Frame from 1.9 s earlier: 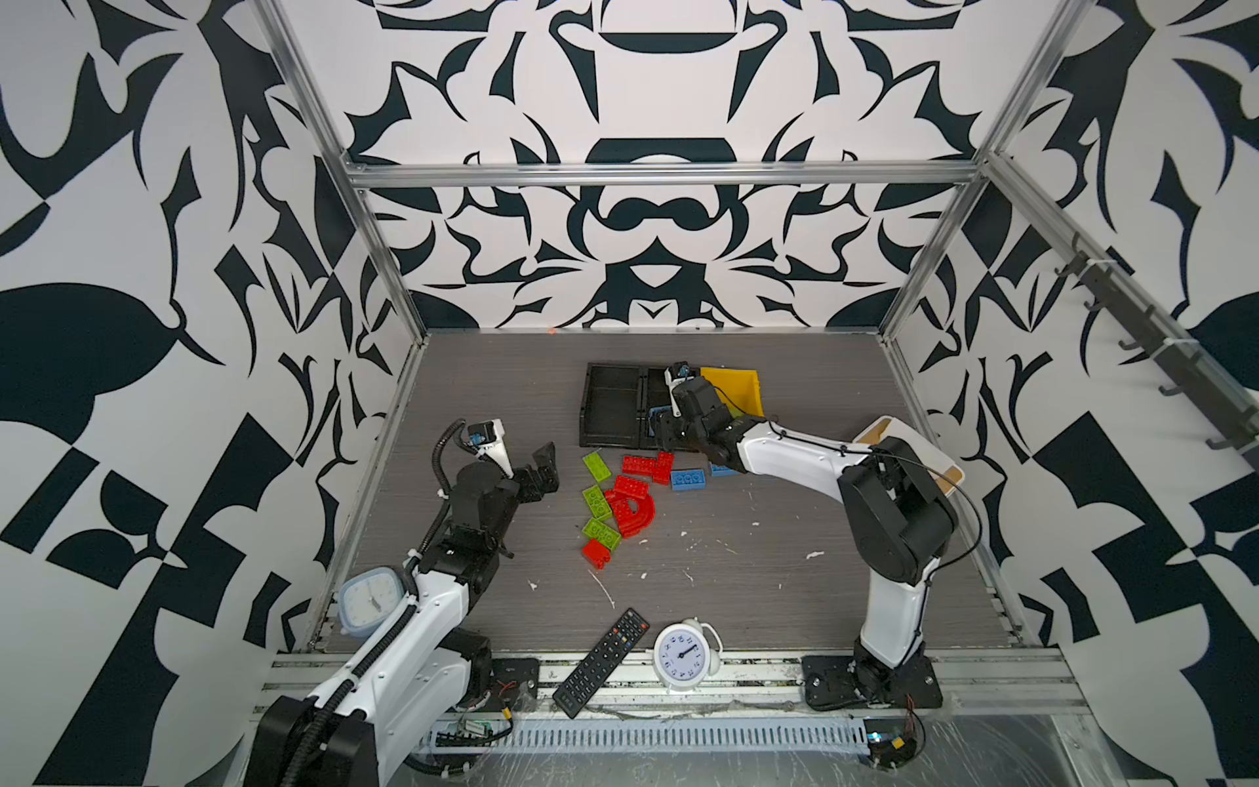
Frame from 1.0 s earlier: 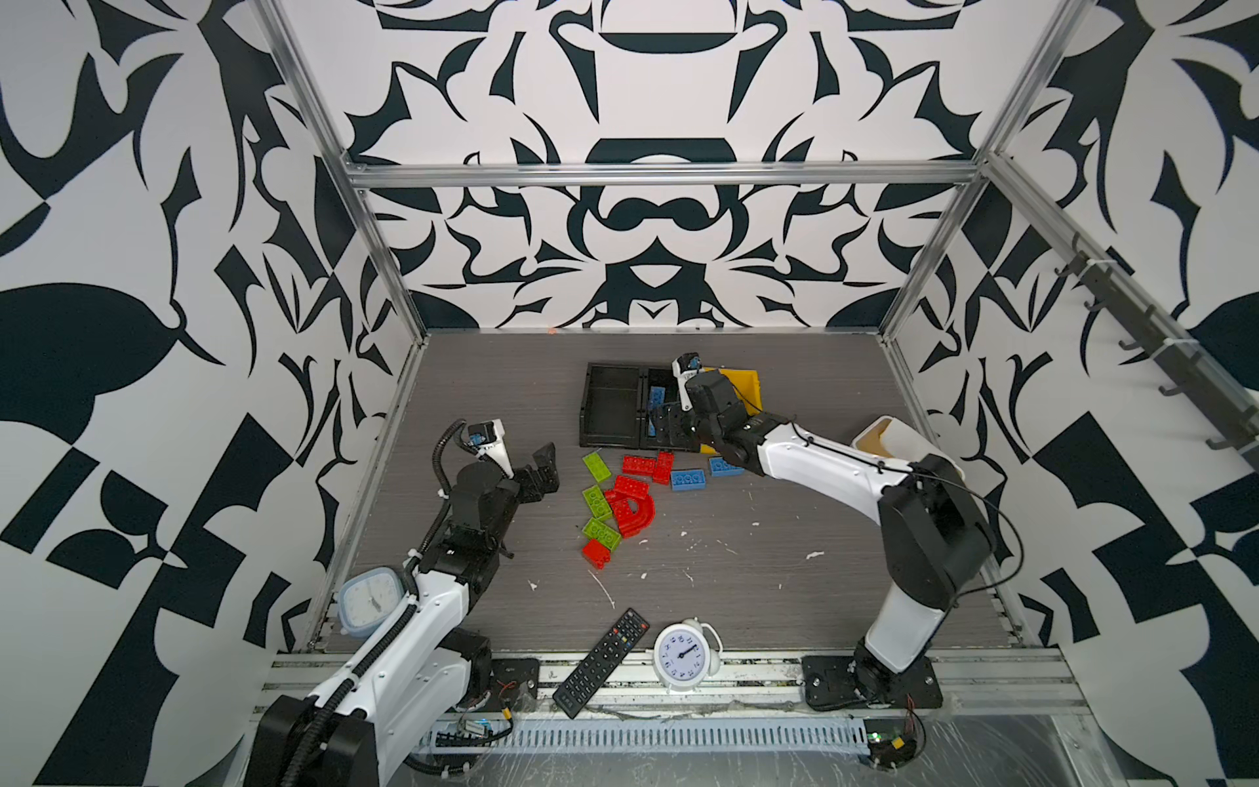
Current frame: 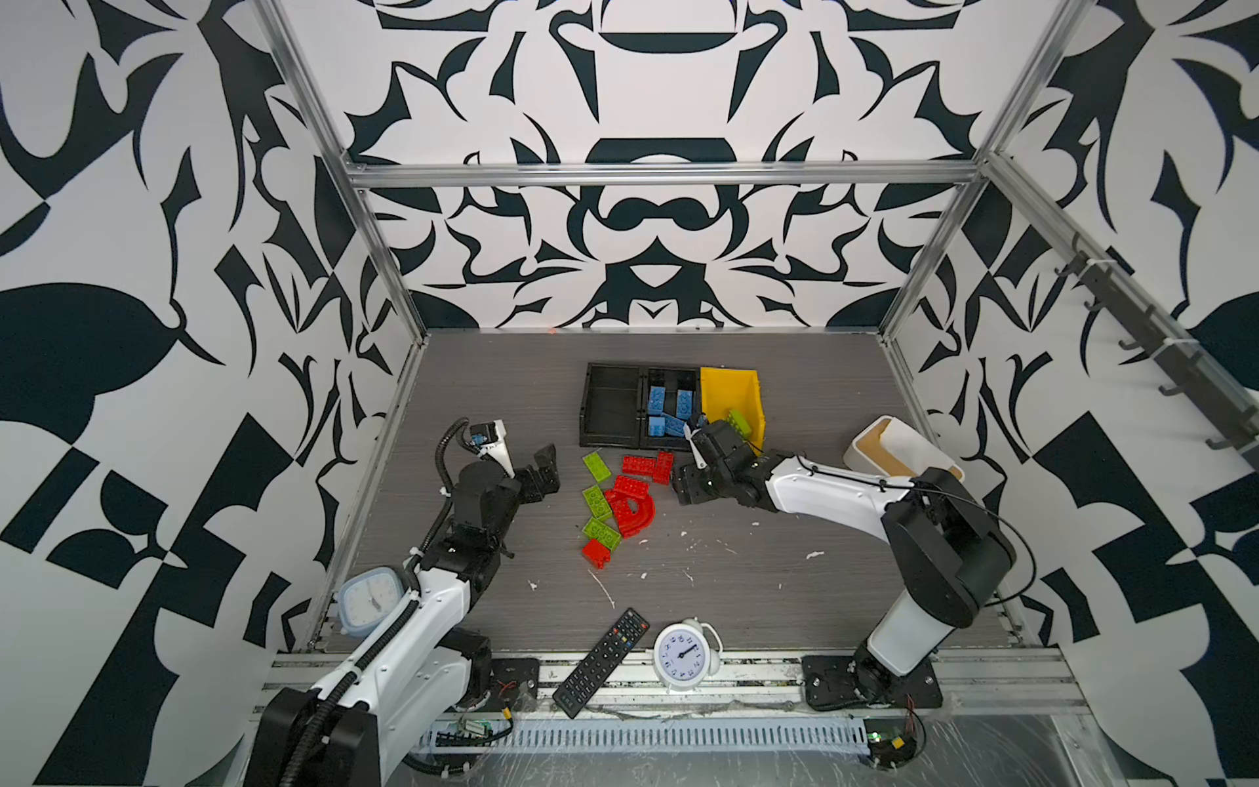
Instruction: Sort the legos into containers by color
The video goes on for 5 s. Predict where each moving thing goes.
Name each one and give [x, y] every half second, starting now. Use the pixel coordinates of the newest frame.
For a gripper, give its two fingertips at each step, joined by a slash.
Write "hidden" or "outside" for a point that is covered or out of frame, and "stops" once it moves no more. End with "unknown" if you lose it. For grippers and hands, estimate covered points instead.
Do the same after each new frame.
blue lego brick: hidden hidden hidden hidden hidden [673, 449] [661, 417] [665, 403] hidden [669, 415] [669, 415]
robot's right gripper: [674, 484]/[709, 475] [671, 489]/[705, 479] [671, 488]/[705, 478] [674, 486]/[704, 476] [675, 487]/[703, 476] [664, 454]/[694, 444] [651, 412]/[679, 404] [656, 403]/[684, 397] [651, 402]/[687, 394] [689, 434]/[728, 427] [704, 453]/[746, 446]

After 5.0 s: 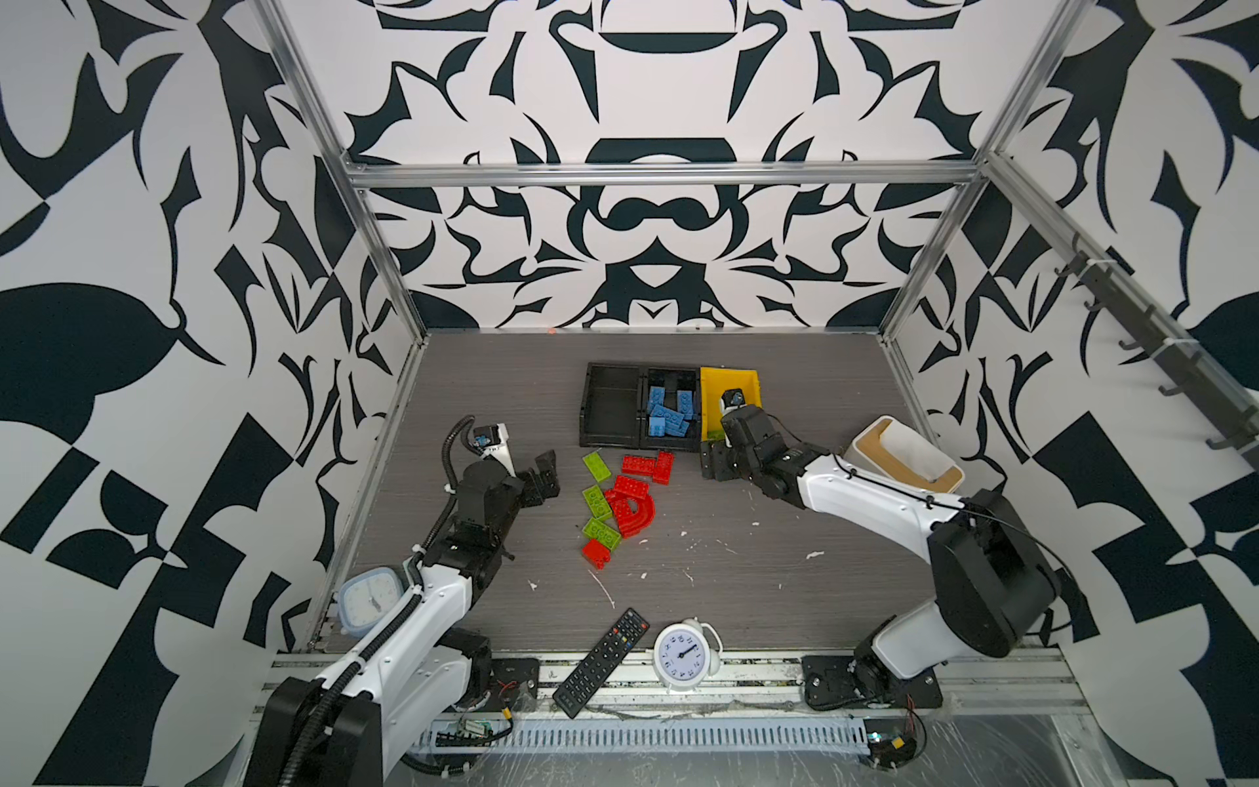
robot's right gripper: [704, 453]/[745, 446] [711, 464]/[753, 459] [707, 472]/[746, 467] [705, 473]/[745, 468] [706, 471]/[743, 467] [710, 472]/[739, 468] [692, 455]/[722, 449] [658, 415]/[687, 410] [656, 411]/[685, 406] [649, 402]/[683, 398] [642, 418]/[672, 410]

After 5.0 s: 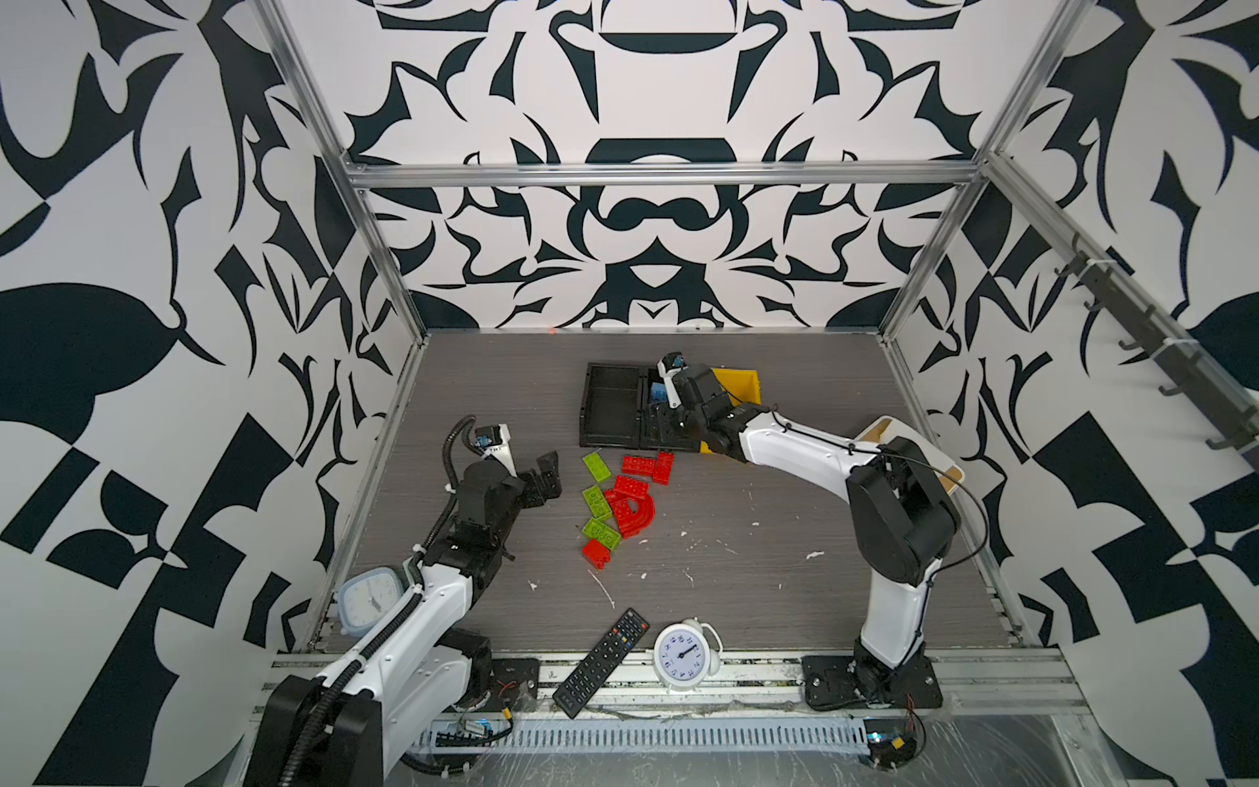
small square red lego: [596, 553] [596, 553] [596, 553] [593, 553] [591, 551] [588, 550] [585, 543] [581, 521] [602, 430] [606, 408] [602, 414]
robot's left gripper: [507, 462]/[556, 454] [495, 455]/[543, 443] [481, 465]/[520, 443] stops
robot's right gripper: [643, 418]/[673, 410] [604, 526]/[622, 508] [603, 585]/[621, 564] [595, 585]/[614, 563] [589, 571]/[608, 546] [584, 566]/[600, 544] [586, 561]/[597, 546] [579, 535]/[590, 522] [600, 431]/[613, 424] [602, 420]/[616, 415] [594, 421]/[620, 410]

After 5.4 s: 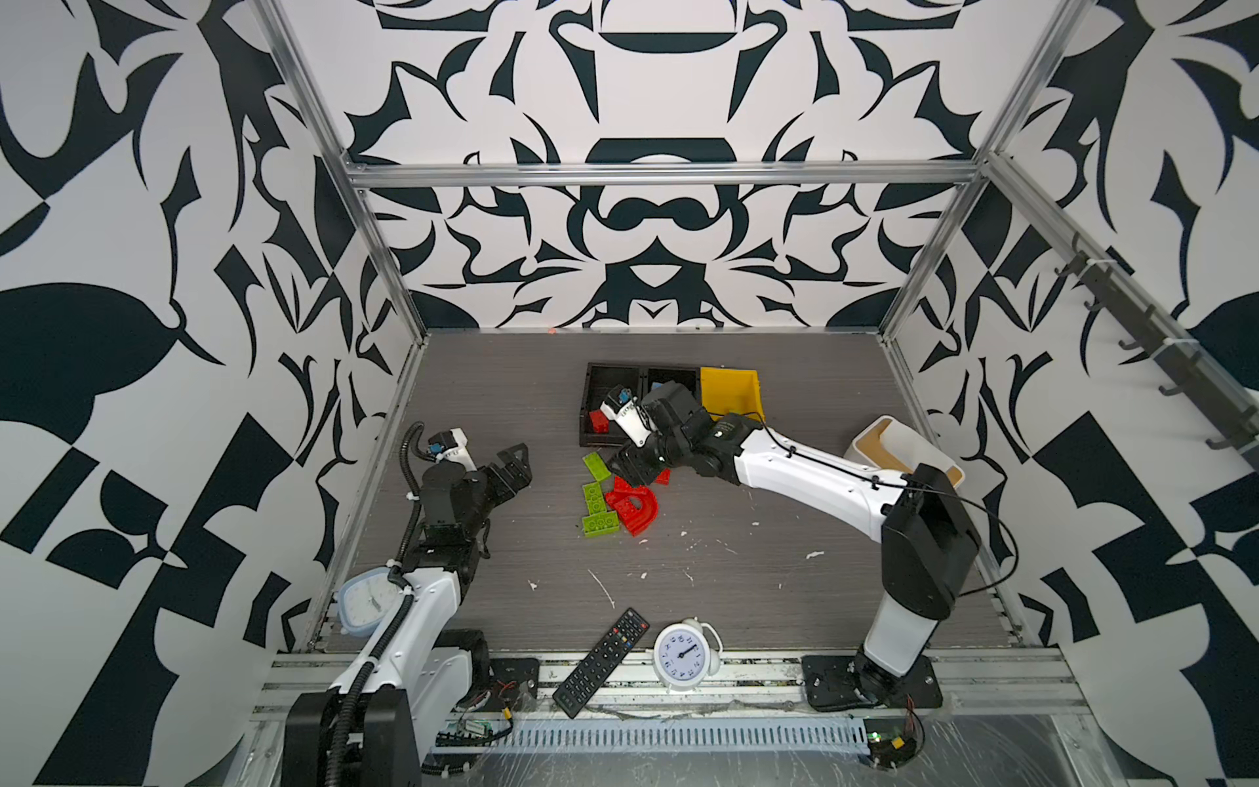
red arch lego: [633, 512] [633, 512] [633, 512] [633, 512] [640, 515] [644, 515] [636, 511] [643, 500] [672, 526] [668, 521] [637, 462]
robot's right gripper: [609, 466]/[632, 444] [621, 521]/[642, 502] [623, 528]/[644, 511] [619, 521]/[638, 506] [621, 521]/[639, 507] [627, 518]/[640, 508] [624, 521]/[636, 510] [634, 499]/[647, 489] [662, 544]/[674, 533] [657, 536]/[669, 524] [609, 454]/[622, 444]

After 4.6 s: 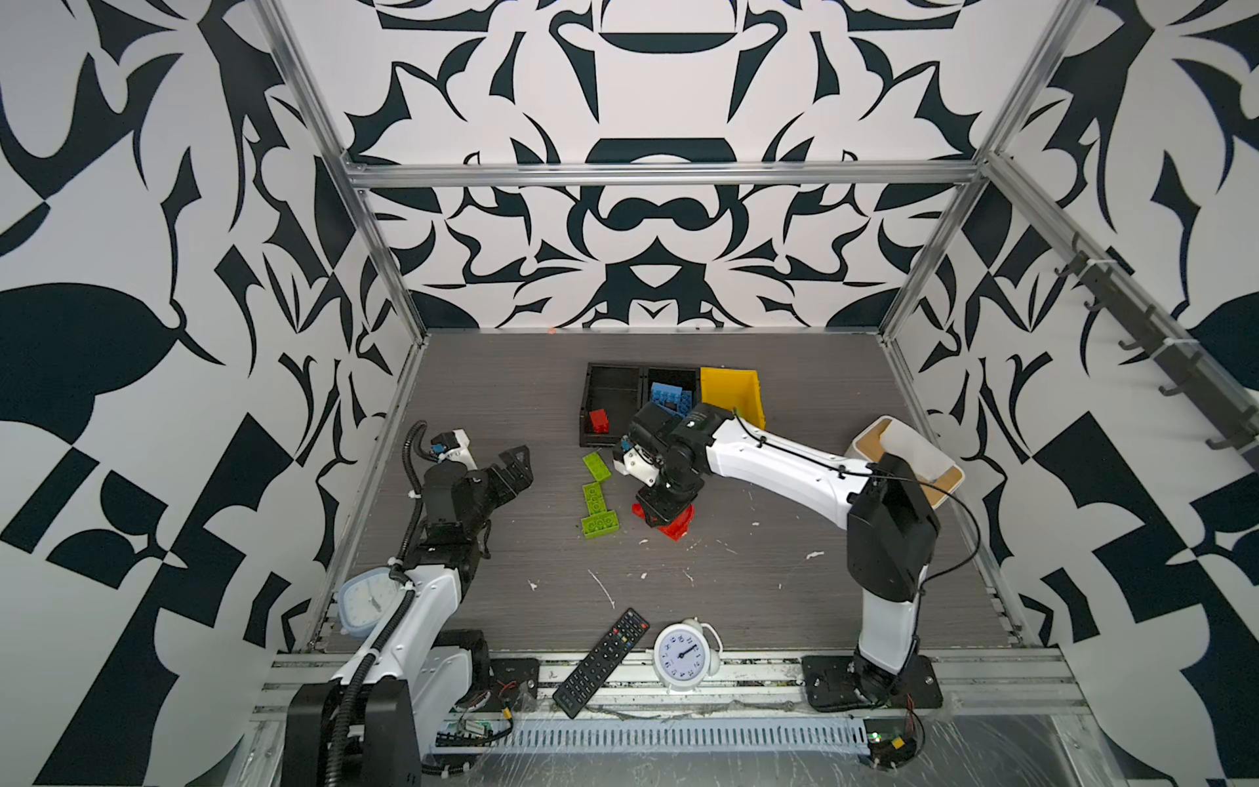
red arch lego: [665, 517] [630, 449] [607, 399] [604, 392] [612, 402] stops
robot's right gripper: [650, 524]/[661, 513] [603, 441]/[617, 432] [591, 408]/[605, 401] [588, 398]/[602, 392] [583, 400]/[611, 388] [608, 424]/[638, 405] [655, 480]/[691, 463] [652, 489]/[689, 473] [642, 491]/[679, 475] [644, 492]/[670, 481] [647, 499]/[666, 491]

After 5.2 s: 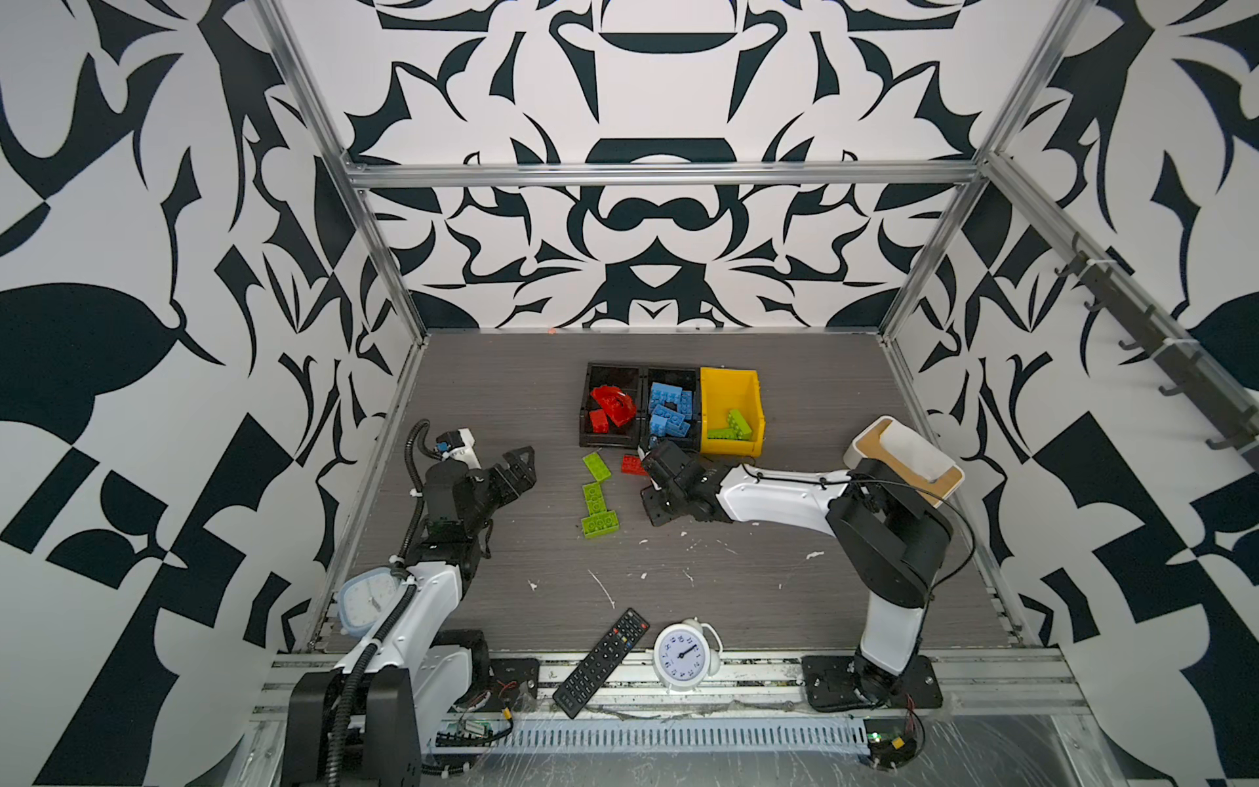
red lego brick: [639, 466] [639, 466] [639, 466] [639, 466] [639, 466] hidden [639, 466] [639, 466] [639, 466] [639, 466] [616, 456]
robot's right gripper: [647, 503]/[666, 495] [650, 503]/[660, 498] [615, 441]/[625, 436] [605, 410]/[615, 406] [594, 404]/[618, 395] [617, 449]/[644, 436] [644, 479]/[673, 467] [649, 493]/[678, 481] [651, 483]/[676, 475] [664, 485]/[682, 480] [666, 483]/[678, 480]

